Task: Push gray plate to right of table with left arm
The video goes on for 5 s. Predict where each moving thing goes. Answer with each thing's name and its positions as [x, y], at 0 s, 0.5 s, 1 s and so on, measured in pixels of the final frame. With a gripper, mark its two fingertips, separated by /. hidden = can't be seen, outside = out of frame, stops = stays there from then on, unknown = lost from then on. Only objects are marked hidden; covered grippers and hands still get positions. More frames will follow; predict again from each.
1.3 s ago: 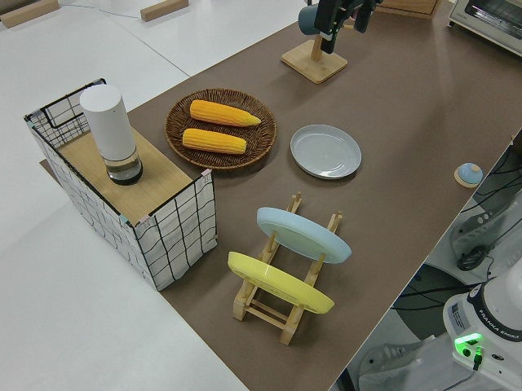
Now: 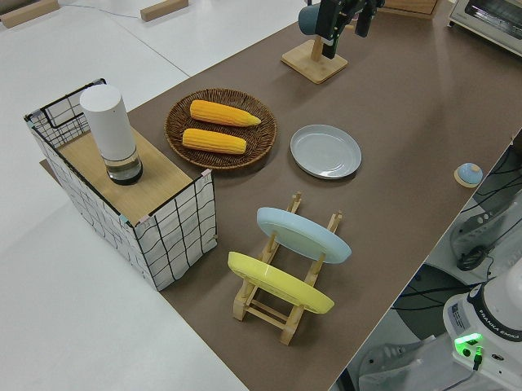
gray plate: [326, 152] [326, 152] [326, 152] [326, 152] [326, 152] [326, 152] [328, 153] [331, 154] [345, 143] [362, 129] [380, 112]
black robot gripper: [328, 57]/[360, 36] [312, 86]/[343, 66] [297, 116]/[325, 95] [299, 148]/[326, 127] [302, 171]/[327, 150] [303, 182]/[328, 160] [306, 179]/[323, 164] [310, 173]/[318, 166] [326, 161]/[331, 155] [344, 146]/[350, 141] [364, 130]/[368, 125]

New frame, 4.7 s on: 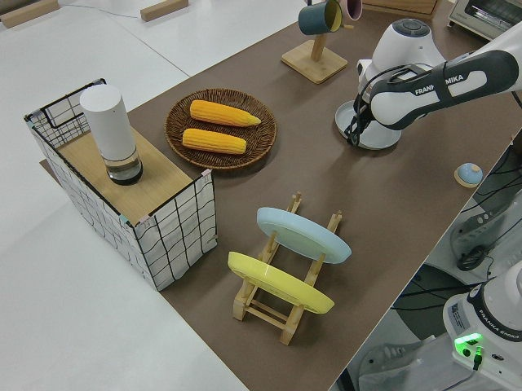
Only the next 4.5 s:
gray plate: [368, 125] [386, 106] [402, 93] [415, 84] [427, 76] stops
black robot gripper: [351, 142]/[356, 137] [370, 123]/[375, 119] [388, 110]/[393, 106] [403, 101]/[407, 97] [416, 93]/[421, 89] [418, 92]/[430, 81] [410, 90]/[429, 73] [392, 82]/[413, 65] [375, 75]/[398, 58] [357, 71]/[382, 51]

